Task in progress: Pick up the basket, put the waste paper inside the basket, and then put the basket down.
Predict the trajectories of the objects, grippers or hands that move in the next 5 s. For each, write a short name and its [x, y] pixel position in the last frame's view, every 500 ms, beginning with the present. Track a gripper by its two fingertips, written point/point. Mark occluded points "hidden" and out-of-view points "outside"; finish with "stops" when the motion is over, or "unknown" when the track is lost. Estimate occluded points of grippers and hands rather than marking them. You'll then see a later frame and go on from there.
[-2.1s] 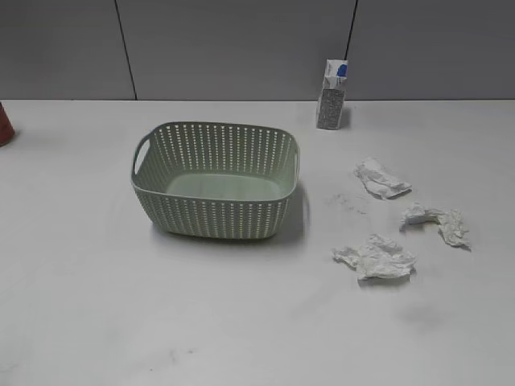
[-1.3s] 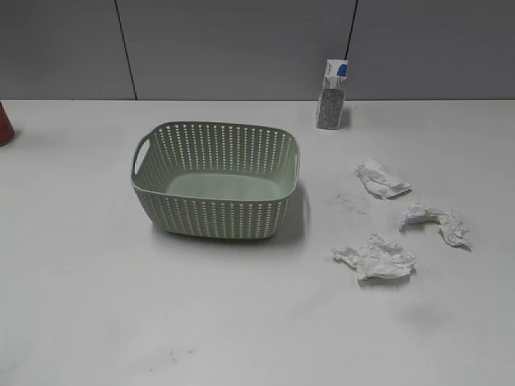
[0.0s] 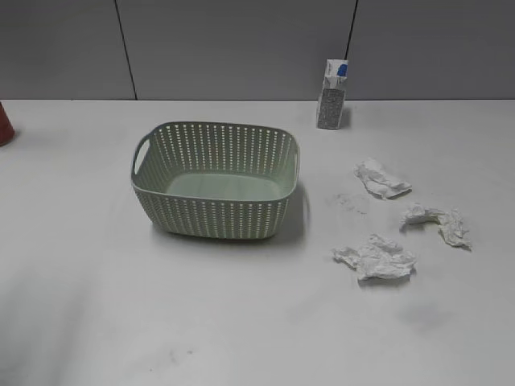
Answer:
green perforated plastic basket: [216, 180] [215, 180] [213, 181] [211, 182] [209, 186] [207, 192] [207, 194] [209, 193] [211, 191] [208, 187] [202, 176]
small folded white paper: [381, 179] [381, 179] [381, 179] [381, 179] [381, 179] [381, 179] [381, 179] [381, 179] [380, 180] [361, 146] [333, 67]
robot's left gripper: outside [64, 86]/[105, 89] [128, 158]/[163, 160] [140, 185]/[160, 186] [139, 164]/[140, 164] [143, 171]/[143, 171] [142, 187]/[142, 187] [144, 187]/[144, 187] [145, 187]/[146, 187] [146, 187]/[146, 187] [137, 179]/[137, 179]
robot's right gripper: outside outside outside outside outside outside [449, 170]/[494, 164] [387, 164]/[420, 154] [351, 191]/[378, 176] [364, 188]/[366, 188] [343, 77]/[345, 77]

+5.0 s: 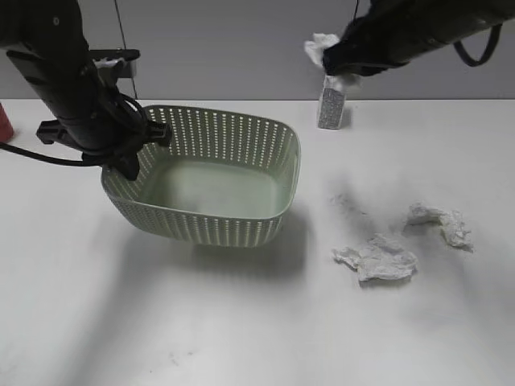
small folded white paper: [331, 61] [275, 150] [242, 204] [240, 207] [240, 207] [240, 207] [240, 207] [238, 209] stops
large crumpled white paper: [377, 259] [377, 259] [377, 259] [377, 259] [329, 208] [279, 155] [228, 102] [234, 177] [234, 189] stops
long twisted white paper: [439, 223] [439, 223] [439, 223] [439, 223] [439, 223] [439, 223] [439, 223] [439, 223] [438, 224] [437, 228] [414, 203]
robot's right gripper: [331, 71]/[332, 70] [214, 135]/[233, 122] [261, 91]/[301, 67] [367, 221]/[406, 208] [369, 264]/[395, 254] [365, 149]/[369, 148] [234, 89]/[239, 87] [227, 116]/[268, 96] [403, 147]/[443, 138] [404, 225]/[440, 219] [420, 222]/[423, 221]

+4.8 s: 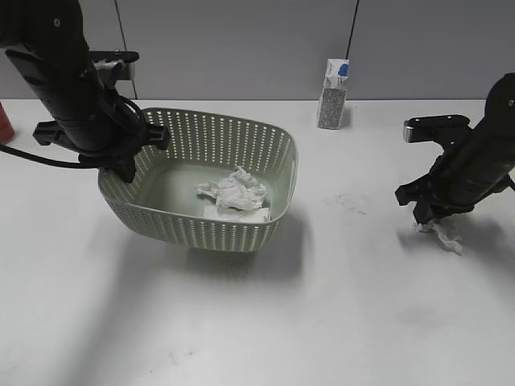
green perforated plastic basket: [199, 179] [199, 179] [205, 176] [209, 173] [217, 169] [224, 173] stops
small folded white paper: [236, 211] [236, 211] [245, 207] [250, 202] [256, 194] [255, 195] [252, 197] stops
large crumpled white paper: [234, 190] [235, 190] [245, 186] [251, 182] [256, 177] [256, 181] [254, 184] stops
long twisted white paper: [439, 230] [361, 149] [258, 162] [204, 184] [202, 191] [210, 193] stops
robot's left gripper: [131, 178]/[132, 178] [132, 178]/[132, 178] [136, 179]/[136, 179] [142, 179]/[142, 179] [153, 169]/[153, 169] [161, 183]/[165, 183] [120, 181]/[167, 179] [33, 131]/[84, 134] outside/[13, 111] outside outside
robot's right gripper: [419, 223]/[427, 222] [342, 132]/[345, 131] [212, 110]/[221, 107] [221, 72]/[262, 56] [468, 17]/[513, 12] outside outside outside outside outside outside

